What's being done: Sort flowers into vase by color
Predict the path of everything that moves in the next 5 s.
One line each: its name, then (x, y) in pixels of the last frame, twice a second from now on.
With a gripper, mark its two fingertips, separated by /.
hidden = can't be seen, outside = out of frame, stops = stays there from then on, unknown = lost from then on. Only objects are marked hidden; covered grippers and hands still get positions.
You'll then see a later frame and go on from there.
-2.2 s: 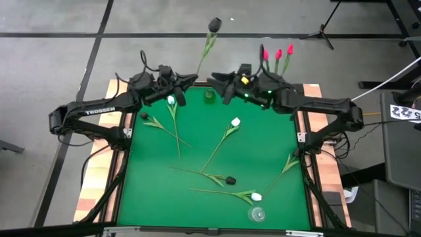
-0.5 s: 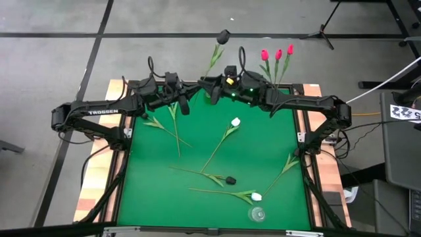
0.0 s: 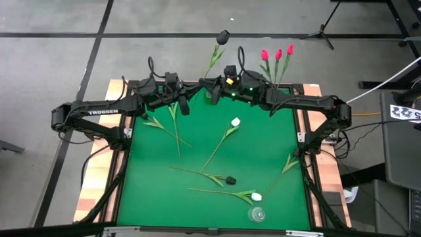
black tulip: (212, 63) (211, 63) (211, 63) (210, 63) (217, 68) (217, 72) (215, 75) (214, 77) (214, 77) (212, 79) (210, 80)
robot's left gripper: (203, 85)/(203, 85) (203, 86)/(204, 88) (188, 81)/(192, 89) (183, 85)/(187, 92) stops
robot's right gripper: (200, 81)/(200, 81) (200, 80)/(200, 80) (208, 68)/(208, 68) (208, 65)/(208, 65) (213, 69)/(213, 69) (211, 74)/(211, 74) (211, 77)/(212, 77) (210, 82)/(211, 81) (212, 83)/(212, 83) (210, 85)/(211, 83) (208, 84)/(211, 81)

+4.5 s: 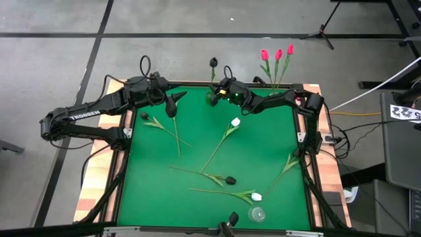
black tulip: (212, 79) (210, 80) (205, 81) (199, 82) (193, 83) stops
robot's left gripper: (183, 85)/(187, 92) (183, 85)/(187, 92) (181, 87)/(185, 95) (181, 86)/(185, 94) (181, 86)/(185, 93) (179, 98)/(181, 106) (174, 120)/(175, 128) (158, 133)/(160, 140) (165, 129)/(165, 137) (165, 124)/(164, 131) (164, 127)/(163, 133)
robot's right gripper: (210, 85)/(211, 83) (208, 84)/(211, 81) (202, 82)/(208, 76) (199, 84)/(205, 76) (199, 92)/(204, 83) (207, 88)/(211, 78) (221, 80)/(226, 69) (229, 81)/(234, 70) (230, 84)/(235, 72) (232, 87)/(236, 75) (232, 88)/(237, 76)

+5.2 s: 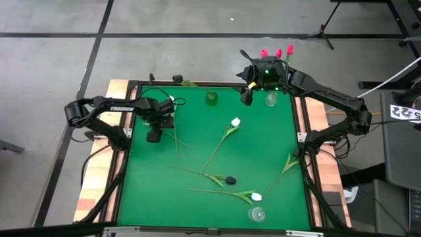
black tulip: (160, 128) (160, 127) (166, 127) (172, 121) (177, 110) (179, 98) (188, 94) (201, 92) (208, 92) (213, 92) (213, 92)
white tulip: (174, 121) (175, 121) (182, 117) (186, 116) stops
robot's left gripper: (162, 128)/(160, 134) (161, 128)/(161, 128) (169, 127)/(169, 127) (175, 126)/(175, 126) (178, 111)/(178, 112) (181, 101)/(181, 102) (193, 93)/(193, 94) (208, 96)/(208, 96) (214, 91)/(214, 91) (217, 94)/(217, 94) (217, 95)/(217, 95)
robot's right gripper: (232, 88)/(237, 76) (232, 87)/(237, 76) (233, 85)/(238, 74) (233, 85)/(238, 74) (231, 94)/(233, 84) (231, 103)/(231, 95) (226, 99)/(224, 92) (221, 98)/(220, 92) (222, 101)/(220, 95) (219, 102)/(218, 97) (219, 101)/(219, 99)

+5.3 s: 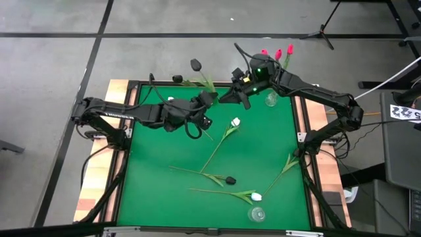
black tulip: (213, 92) (213, 81) (215, 61) (220, 48) (221, 60) (218, 64) (217, 67) (216, 69) (218, 70) (220, 71) (222, 72)
robot's left gripper: (218, 96)/(218, 96) (218, 87)/(218, 92) (201, 76)/(206, 86) (173, 72)/(180, 81) (174, 79)/(180, 86) stops
robot's right gripper: (219, 100)/(219, 100) (217, 95)/(217, 95) (216, 75)/(216, 75) (216, 59)/(216, 59) (219, 68)/(219, 68) (216, 73)/(216, 73) (215, 76)/(215, 76) (215, 79)/(215, 79) (215, 82)/(215, 81) (213, 84)/(217, 81) (213, 86)/(218, 81)

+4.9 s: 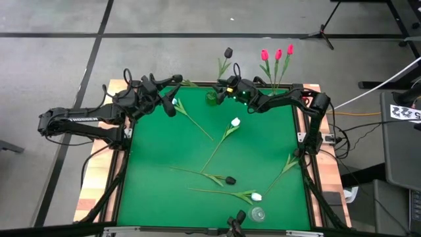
black tulip: (209, 176) (209, 176) (209, 176) (209, 176) (209, 176) (209, 176) (210, 171) (214, 160) (210, 128) (205, 95) (202, 85)
robot's left gripper: (174, 79)/(180, 86) (181, 92)/(186, 100) (192, 135)/(191, 143) (197, 162)/(194, 170) (199, 169)/(196, 177) (199, 170)/(196, 177) (199, 172)/(199, 172) (203, 161)/(203, 161) (202, 119)/(202, 119) (200, 102)/(200, 102) (200, 98)/(200, 99)
robot's right gripper: (212, 85)/(218, 80) (216, 88)/(221, 82) (230, 91)/(236, 85) (232, 92)/(237, 86) (231, 93)/(236, 87) (231, 94)/(236, 88) (231, 94)/(236, 89) (232, 87)/(237, 81) (259, 70)/(262, 62) (239, 87)/(241, 78) (207, 98)/(208, 85)

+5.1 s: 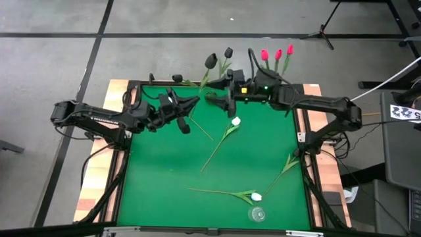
black tulip: (202, 84) (195, 77) (195, 76) (195, 77) (194, 77) (194, 78) (197, 78) (197, 80) (204, 76) (211, 70) (219, 65)
robot's left gripper: (200, 98)/(200, 98) (195, 91)/(196, 91) (195, 91)/(195, 91) (197, 93)/(197, 93) (196, 92)/(196, 92) (195, 92)/(195, 92) (199, 93)/(199, 93) (199, 93)/(199, 94) (200, 94)/(200, 94) (188, 92)/(191, 100) (186, 92)/(189, 101)
robot's right gripper: (205, 96)/(206, 84) (204, 97)/(204, 85) (196, 103)/(197, 91) (196, 101)/(197, 89) (196, 99)/(197, 88) (193, 100)/(195, 90) (192, 101)/(195, 91) (193, 97)/(194, 93) (194, 97)/(194, 97) (199, 81)/(199, 81) (210, 76)/(210, 76)

